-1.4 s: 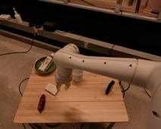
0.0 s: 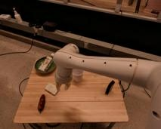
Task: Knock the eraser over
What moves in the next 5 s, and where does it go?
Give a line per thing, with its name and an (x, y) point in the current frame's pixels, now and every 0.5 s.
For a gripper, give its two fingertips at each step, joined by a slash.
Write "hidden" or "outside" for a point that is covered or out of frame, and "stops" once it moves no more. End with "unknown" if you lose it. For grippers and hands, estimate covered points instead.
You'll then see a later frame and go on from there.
robot's right gripper: (68, 90)/(57, 91) (68, 90)/(57, 91) (75, 86)/(64, 86) (98, 82)/(87, 80) (118, 90)/(107, 85) (125, 98)/(114, 91) (125, 98)/(114, 91) (125, 97)/(115, 90) (125, 98)/(116, 91) (124, 98)/(116, 92) (120, 95)/(119, 94)

